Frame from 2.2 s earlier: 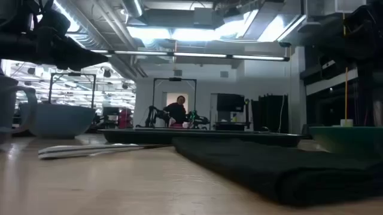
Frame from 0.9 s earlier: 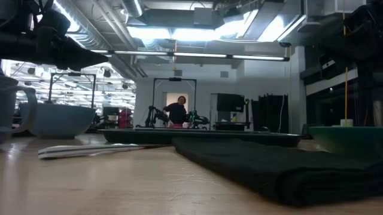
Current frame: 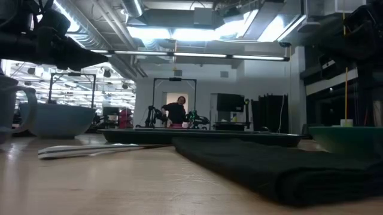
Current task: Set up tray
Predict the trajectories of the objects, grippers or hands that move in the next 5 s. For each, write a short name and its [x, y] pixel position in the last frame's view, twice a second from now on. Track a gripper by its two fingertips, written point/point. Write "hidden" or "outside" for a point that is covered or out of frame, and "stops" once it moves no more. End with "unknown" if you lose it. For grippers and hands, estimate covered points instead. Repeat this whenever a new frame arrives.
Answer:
robot's left gripper: [106, 60]/[106, 60] [106, 60]/[106, 60] [106, 60]/[106, 60] [106, 60]/[106, 60] [106, 60]/[106, 60] [106, 60]/[106, 60] [107, 59]/[106, 59] [107, 42]/[107, 42] [113, 37]/[113, 37] [132, 43]/[132, 43] [130, 46]/[130, 46]
robot's right gripper: [321, 45]/[319, 47] [321, 45]/[319, 47] [321, 45]/[319, 46] [321, 45]/[319, 47] [321, 45]/[319, 47] [321, 45]/[319, 46] [317, 46]/[315, 47] [313, 47]/[311, 48] [303, 19]/[303, 19] [271, 23]/[271, 24] [259, 22]/[259, 22]

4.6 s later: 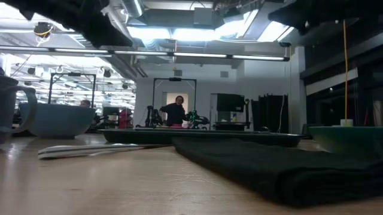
robot's left gripper: [131, 44]/[131, 44] [128, 46]/[128, 46] [90, 38]/[90, 38] [43, 10]/[43, 10] [24, 1]/[24, 0] outside [5, 8]/[5, 8] [15, 25]/[15, 25] [32, 33]/[31, 28] [6, 30]/[1, 18] outside
robot's right gripper: [267, 14]/[267, 15] [258, 24]/[257, 25] [255, 33]/[255, 33] [252, 33]/[252, 34] [252, 28]/[252, 29] stops

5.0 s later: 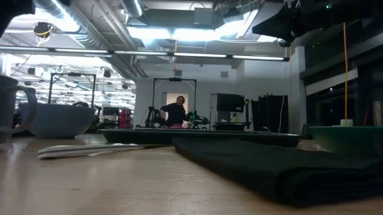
gray mug: [5, 109] [5, 109] [5, 109] [5, 109] [5, 109] [5, 109] [4, 109] [4, 109] [6, 109] [20, 90] [71, 75]
robot's left gripper: outside outside outside outside outside outside outside outside outside outside [62, 52]/[62, 52]

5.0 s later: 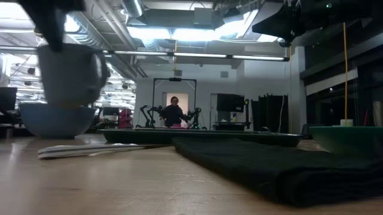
gray mug: [71, 75] [117, 83] [153, 89] [153, 96] [154, 108] [157, 115] [159, 119] stops
robot's left gripper: [62, 52]/[62, 52] [120, 69]/[120, 69] [147, 75]/[147, 75] [152, 78]/[152, 78] [153, 98]/[153, 98] [155, 107]/[155, 107] [158, 108]/[158, 108] [158, 108]/[158, 108] [159, 108]/[159, 108] [170, 97]/[171, 97] [170, 72]/[170, 72]
robot's right gripper: [252, 28]/[252, 29] [253, 35]/[253, 35] [255, 43]/[255, 44] [254, 41]/[254, 41] [254, 39]/[254, 40] [254, 42]/[254, 42] stops

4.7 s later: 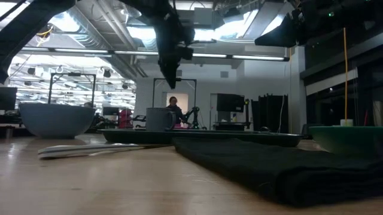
robot's left gripper: [172, 87]/[172, 87] [165, 69]/[165, 69] [136, 59]/[136, 59] [86, 64]/[86, 64] [83, 63]/[83, 63] [69, 77]/[72, 78] [76, 97]/[78, 97] [67, 111]/[69, 112] [64, 115]/[66, 116] [67, 112]/[69, 112] [99, 85]/[99, 85]
robot's right gripper: [254, 42]/[254, 42] [255, 44]/[255, 44] [255, 40]/[255, 40] [254, 36]/[254, 36] [253, 31]/[252, 32] stops

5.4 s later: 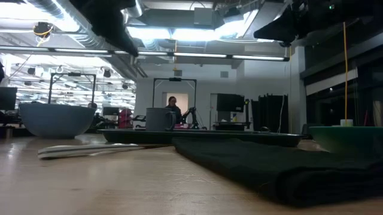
green plate: [365, 141] [365, 141] [365, 141] [365, 141] [365, 141] [365, 141] [366, 136] [367, 125] [369, 113] [366, 109] [350, 132]
folded black napkin: [287, 167] [287, 167] [287, 167] [287, 167] [287, 167] [287, 167] [287, 167] [287, 167] [287, 167] [287, 167] [277, 165]
robot's left gripper: [139, 55]/[139, 54] [159, 37]/[159, 37] [159, 36]/[159, 36] [157, 41]/[157, 41] stops
robot's right gripper: [254, 35]/[254, 36] [298, 56]/[298, 56] outside outside outside outside outside outside outside outside outside

